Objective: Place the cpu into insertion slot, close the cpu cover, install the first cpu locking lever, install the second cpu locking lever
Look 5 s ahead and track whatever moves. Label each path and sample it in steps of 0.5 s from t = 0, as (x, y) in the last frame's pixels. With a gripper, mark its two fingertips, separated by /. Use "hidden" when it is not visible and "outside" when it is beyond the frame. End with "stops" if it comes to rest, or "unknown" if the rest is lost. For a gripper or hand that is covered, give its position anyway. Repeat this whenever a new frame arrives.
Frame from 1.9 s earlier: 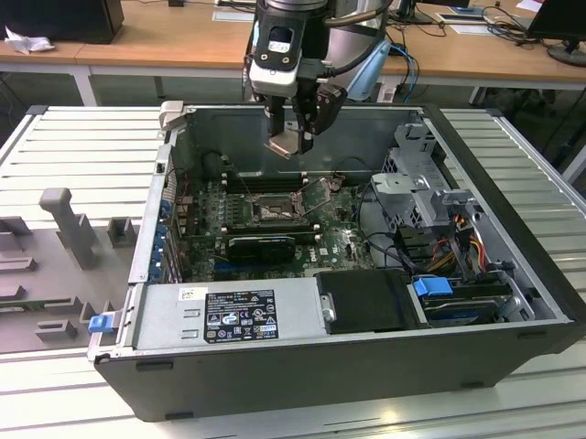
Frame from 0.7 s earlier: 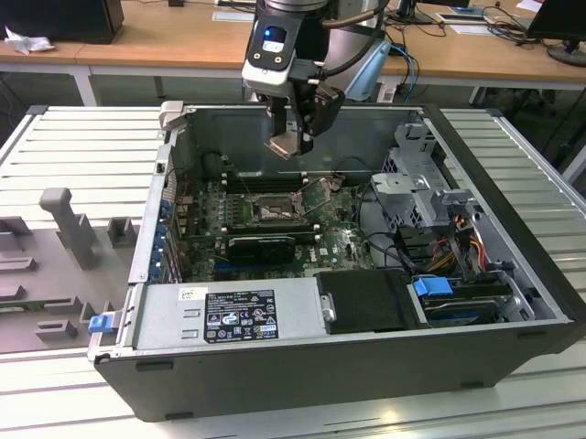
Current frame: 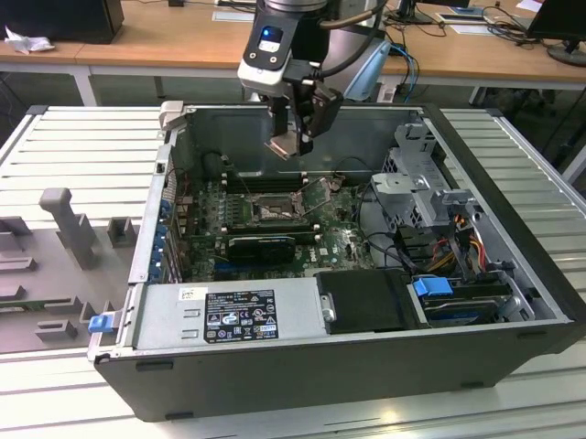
square silver CPU: (288, 145) (288, 145) (288, 145) (289, 145) (289, 145) (289, 146) (289, 146) (290, 147) (291, 150) (292, 153) (291, 158)
gripper: (302, 153)/(282, 137) (302, 154)/(282, 138) (301, 155)/(283, 138) (301, 155)/(284, 138) (301, 156)/(285, 138) (301, 157)/(286, 139) (300, 158)/(286, 139) (300, 158)/(287, 140) (299, 161)/(289, 142) (298, 164)/(291, 144) (297, 167)/(292, 147)

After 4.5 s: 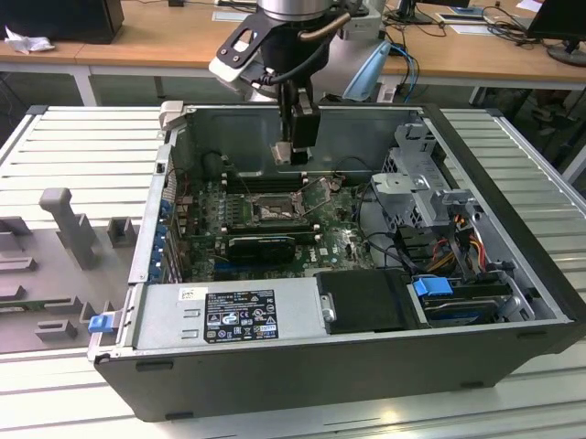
square silver CPU: (292, 153) (291, 158) (291, 164) (290, 169) (287, 176) (285, 182) (284, 186) (282, 191) (281, 196) (280, 198) (279, 201)
gripper: (298, 164)/(291, 144) (297, 167)/(292, 147) (296, 173)/(291, 154) (295, 181)/(290, 162) (292, 188)/(287, 168) (289, 194)/(285, 174) (288, 197)/(284, 178) (286, 202)/(283, 183) (284, 208)/(281, 189) stops

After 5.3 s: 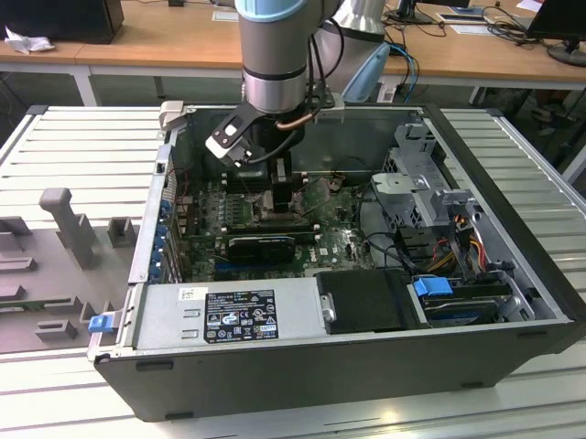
gripper: (281, 211)/(279, 192) (279, 214)/(278, 196) (279, 215)/(277, 196) (278, 216)/(277, 198) (279, 219)/(277, 201) (278, 218)/(277, 201) (278, 219)/(277, 201) (278, 219)/(277, 201) (278, 219)/(277, 198) (278, 215)/(277, 198) (278, 209)/(277, 204)

